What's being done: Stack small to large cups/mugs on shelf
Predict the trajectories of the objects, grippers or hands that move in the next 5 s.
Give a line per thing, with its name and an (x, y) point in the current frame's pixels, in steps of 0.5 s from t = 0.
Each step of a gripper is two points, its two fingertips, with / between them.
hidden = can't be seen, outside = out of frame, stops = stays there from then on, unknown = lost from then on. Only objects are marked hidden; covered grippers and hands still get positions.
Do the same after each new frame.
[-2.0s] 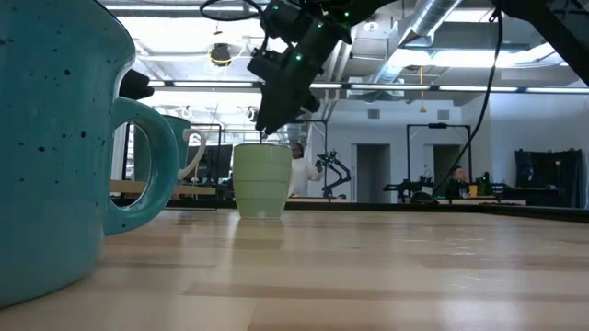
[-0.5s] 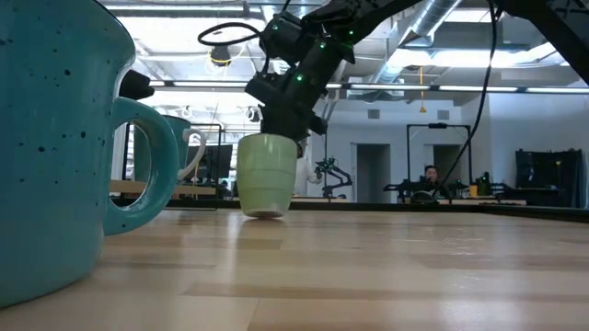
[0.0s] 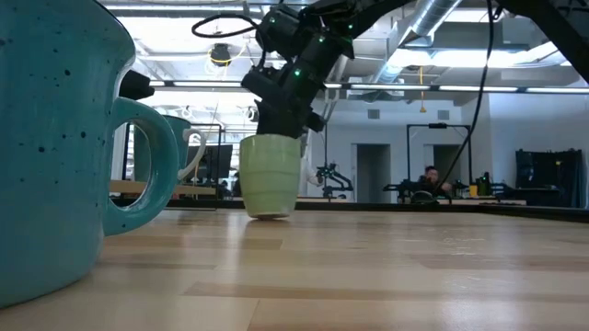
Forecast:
light green mug with white handle: (271, 176) (275, 179) (275, 179) (275, 179) (275, 179) (275, 179) (276, 179) (273, 170) (262, 148) (244, 123) (198, 103)
robot's left gripper: (151, 104)/(147, 97) (150, 104)/(146, 97) (150, 104)/(146, 97) (150, 104)/(146, 97) (150, 103)/(146, 97) (150, 103)/(146, 97) (150, 103)/(146, 97) (150, 103)/(146, 97) (150, 103)/(146, 97) (149, 97)/(144, 87) (134, 30)/(122, 16)
robot's right gripper: (254, 150)/(265, 155) (259, 141)/(269, 145) (277, 126)/(286, 130) (313, 123)/(312, 124) (304, 116)/(299, 117) (311, 116)/(296, 113) (307, 155)/(292, 150) (300, 163)/(297, 162) (298, 157)/(298, 157) (238, 95)/(238, 96) (196, 66)/(197, 67)

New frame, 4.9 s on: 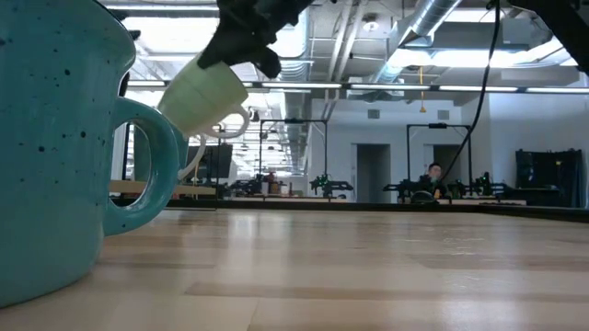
light green mug with white handle: (202, 96) (180, 132) (219, 140) (258, 148) (276, 158) (281, 169) (286, 180) stops
robot's left gripper: (138, 42)/(128, 29) outside (121, 0)/outside (121, 2)/outside (122, 9)/outside (123, 13)/outside (123, 13)/outside (123, 13)/outside (123, 13)/outside (127, 26)/(114, 12) (128, 34)/(116, 20)
robot's right gripper: (201, 65)/(202, 66) (174, 96)/(175, 97) (193, 112)/(194, 113) (250, 119)/(251, 119) (275, 146)/(275, 146) (268, 162)/(270, 163) (268, 160)/(272, 161) (265, 158)/(274, 162) (260, 136)/(272, 144) (290, 109)/(297, 115) (315, 98)/(311, 103)

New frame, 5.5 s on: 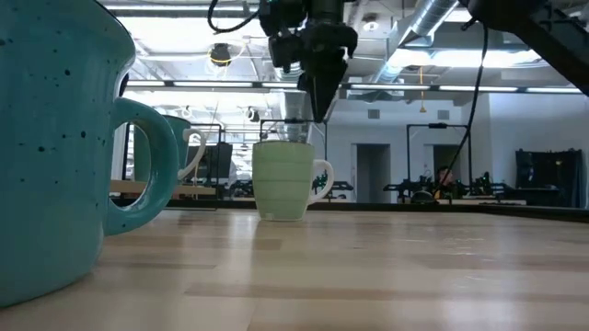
light green mug with white handle: (286, 180) (286, 180) (285, 180) (279, 179) (275, 179) (266, 179) (266, 179) (265, 179) (263, 179) stops
robot's right gripper: (322, 117)/(318, 123) (348, 155)/(343, 161) (339, 164)/(336, 166) (327, 164)/(324, 166) (314, 163)/(311, 164) (300, 161)/(298, 163) (302, 165)/(300, 166) (297, 164)/(296, 166) stops

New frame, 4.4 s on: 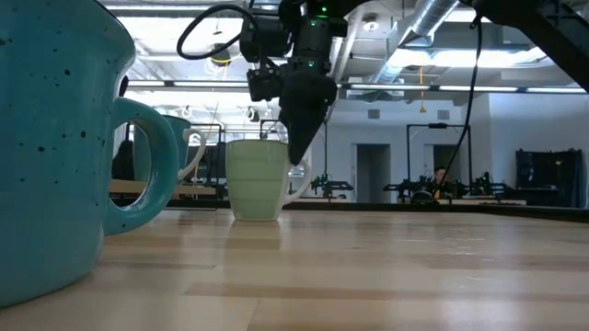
light green mug with white handle: (261, 179) (261, 179) (258, 179) (258, 179) (258, 179) (260, 179) (260, 179) (260, 179) (260, 179) (260, 179) (241, 149)
robot's left gripper: (131, 54)/(120, 41) (131, 54)/(120, 41) (131, 54)/(120, 41) (134, 56)/(123, 43) (134, 56)/(123, 43) (138, 60)/(129, 47) (140, 61)/(131, 49) (140, 62)/(132, 49) (145, 70)/(137, 59) (146, 53)/(138, 41) outside
robot's right gripper: (294, 164)/(293, 165) (294, 164)/(294, 165) (292, 162)/(291, 164) (298, 163)/(299, 165) (295, 163)/(296, 165) (303, 180)/(305, 183) (297, 180)/(300, 182) (290, 179)/(293, 182) (291, 180)/(292, 181) (292, 177)/(294, 178) (271, 151)/(273, 153)

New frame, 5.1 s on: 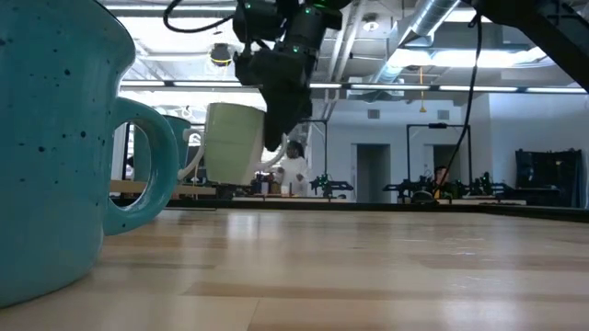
light green mug with white handle: (237, 143) (209, 116) (187, 94) (179, 87) (175, 83) (165, 87) (153, 97) (144, 108) (142, 120) (154, 130) (172, 139)
robot's left gripper: outside outside outside outside outside outside outside outside outside outside (118, 1)/outside
robot's right gripper: (268, 147)/(270, 148) (240, 122)/(242, 124) (212, 102)/(216, 106) (209, 101)/(212, 105) (202, 95)/(205, 99) (184, 110)/(187, 114) (166, 114)/(170, 119) (166, 113)/(169, 117) (160, 133)/(164, 137) (175, 132)/(178, 135) (197, 145)/(200, 148)

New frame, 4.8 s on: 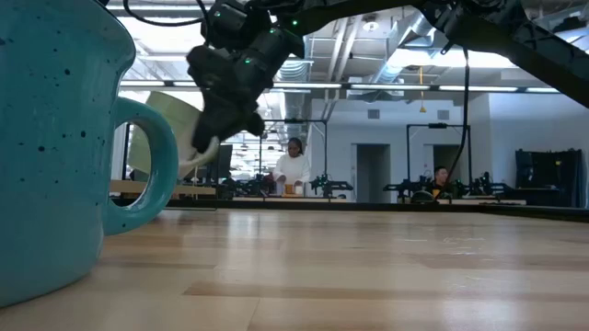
light green mug with white handle: (169, 138) (176, 142) (174, 142) (169, 140) (165, 139) (163, 142) (162, 143) (159, 143) (151, 142) (147, 140) (146, 139)
robot's left gripper: outside (120, 5)/outside (121, 6)/outside (121, 5)/outside (121, 6)/outside (121, 9)/outside stops
robot's right gripper: (196, 144)/(199, 147) (209, 152)/(212, 154) (201, 148)/(204, 150) (196, 146)/(199, 148) (192, 143)/(196, 146) (192, 143)/(196, 146) (191, 143)/(196, 146) (189, 141)/(193, 145) (179, 134)/(187, 140) (171, 127)/(181, 135) (171, 127)/(181, 135)

